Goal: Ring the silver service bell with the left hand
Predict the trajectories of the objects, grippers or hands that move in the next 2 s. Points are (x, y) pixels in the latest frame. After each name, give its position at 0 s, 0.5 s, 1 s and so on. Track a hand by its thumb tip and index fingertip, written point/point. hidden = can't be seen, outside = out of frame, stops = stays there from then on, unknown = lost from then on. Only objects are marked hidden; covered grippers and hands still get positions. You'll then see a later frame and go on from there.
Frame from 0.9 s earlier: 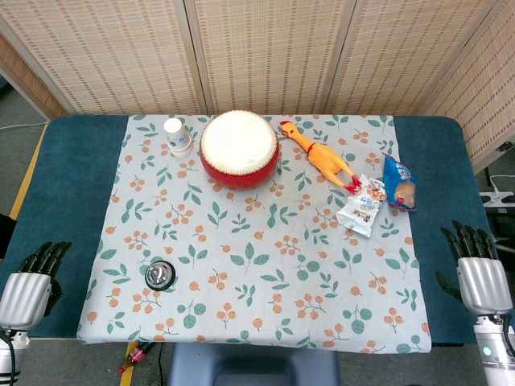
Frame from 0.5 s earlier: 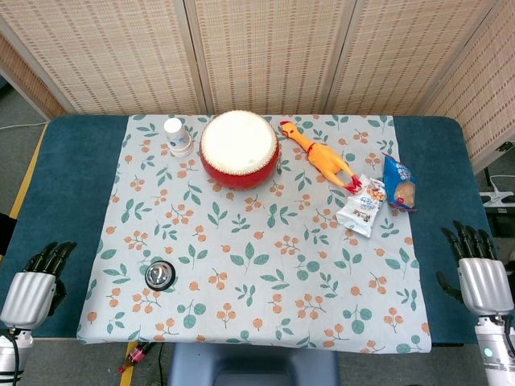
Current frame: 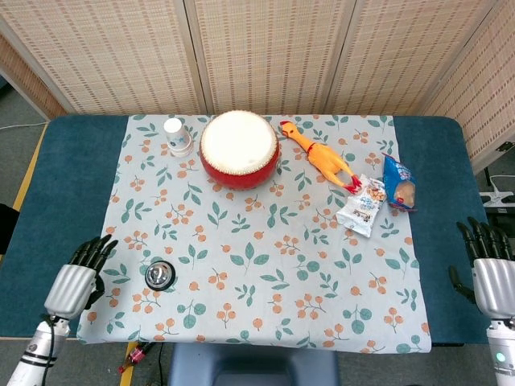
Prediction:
left robot hand: (98, 277)/(117, 240) (148, 282)/(168, 250) (167, 283)/(186, 254) (160, 281)/(178, 253) (115, 277)/(136, 243)

